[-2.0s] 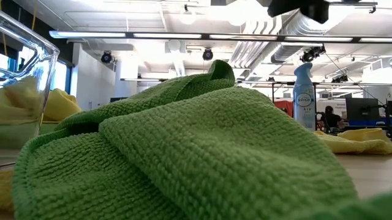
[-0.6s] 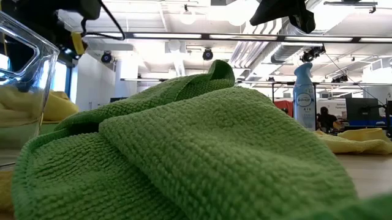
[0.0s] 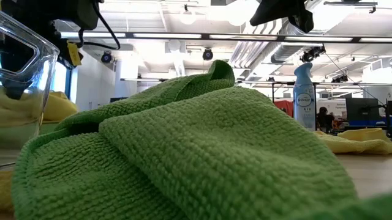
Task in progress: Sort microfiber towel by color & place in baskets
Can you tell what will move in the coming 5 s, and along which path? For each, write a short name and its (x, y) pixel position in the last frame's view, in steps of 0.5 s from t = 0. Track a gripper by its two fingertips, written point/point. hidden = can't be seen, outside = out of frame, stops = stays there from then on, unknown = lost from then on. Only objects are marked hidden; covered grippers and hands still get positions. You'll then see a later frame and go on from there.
yellow microfiber towel: (36, 107) (48, 92) (112, 55) (166, 41) (217, 31) (225, 26) (265, 22) (294, 9) hidden hidden hidden
robot's left gripper: (13, 99)/(13, 99) (62, 59)/(62, 59) outside outside outside outside outside outside (153, 10)/(154, 0) (152, 11)/(153, 1) (155, 6)/outside
robot's right gripper: (251, 24)/(251, 24) (251, 24)/(251, 24) (229, 3)/(229, 5) outside outside outside outside outside outside outside outside

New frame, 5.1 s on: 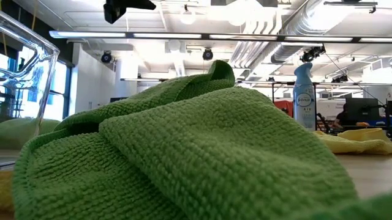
robot's left gripper: (155, 6)/outside (155, 6)/outside (155, 6)/outside (154, 5)/outside (154, 5)/outside outside outside outside outside outside outside
robot's right gripper: outside outside outside outside outside outside outside outside outside outside (373, 24)/(376, 30)

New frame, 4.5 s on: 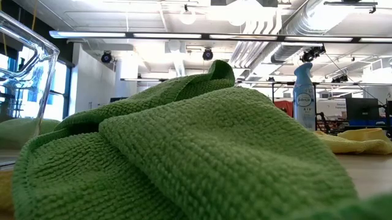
green microfiber towel: (187, 156) (187, 156) (187, 156) (186, 157) (188, 137) (155, 36) (30, 12) (7, 43) hidden hidden hidden
robot's left gripper: outside outside (190, 43)/(190, 33) (189, 115)/(187, 115) (197, 22)/(197, 22) outside outside outside outside outside outside
robot's right gripper: outside (370, 27)/(374, 32) (361, 37)/(364, 41) (362, 37)/(365, 40) (357, 35)/(359, 39) (348, 35)/(351, 39) (323, 39)/(330, 43) (310, 43)/(319, 48) (309, 45)/(317, 49) (311, 45)/(318, 49) (314, 45)/(318, 49)

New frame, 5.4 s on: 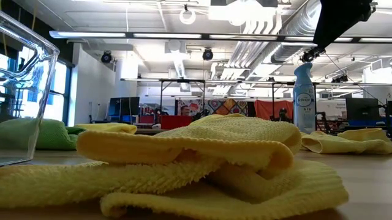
yellow microfiber towel: (187, 170) (187, 170) (187, 170) (187, 170) (187, 170) (187, 170) (187, 169) (190, 166) (194, 160) hidden hidden
robot's right gripper: (315, 45)/(319, 49) (325, 32)/(328, 38) (344, 15)/(346, 25) outside/(334, 12) outside/(283, 8) outside/(205, 0) (190, 90)/(205, 98) (214, 197)/(234, 184) (252, 176)/(253, 175) (280, 33)/(280, 33) outside

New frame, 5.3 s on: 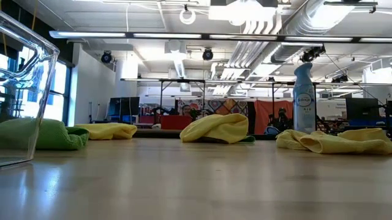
robot's left gripper: outside outside outside outside outside (119, 26)/(120, 25) (126, 46)/(126, 46) (121, 81)/(121, 81) (109, 85)/(113, 84) (82, 81)/(90, 79) (29, 115)/(41, 118)
robot's right gripper: outside outside outside outside outside (349, 7)/(353, 17) (268, 58)/(277, 64) (237, 74)/(245, 80) (244, 82)/(251, 86) (253, 85)/(257, 89) (260, 86)/(262, 90)

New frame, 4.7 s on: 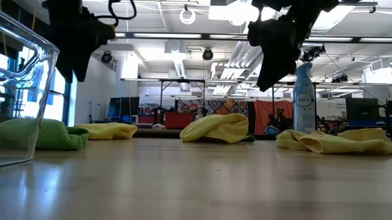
green microfiber towel: (39, 135) (41, 136) (54, 115) (78, 39) (54, 43) (29, 47) (18, 69) (15, 101) (12, 110) stops
robot's left gripper: (71, 82)/(81, 81) (32, 138)/(45, 139) (61, 117)/(62, 117) outside outside outside outside outside outside outside outside
robot's right gripper: (257, 86)/(260, 90) (261, 85)/(262, 89) (266, 85)/(267, 90) (278, 85)/(277, 90) (280, 84)/(279, 88) (277, 82)/(276, 87) (276, 81)/(275, 86) (276, 81)/(276, 86) (274, 79)/(274, 85) (271, 77)/(271, 84) (269, 76)/(269, 83)

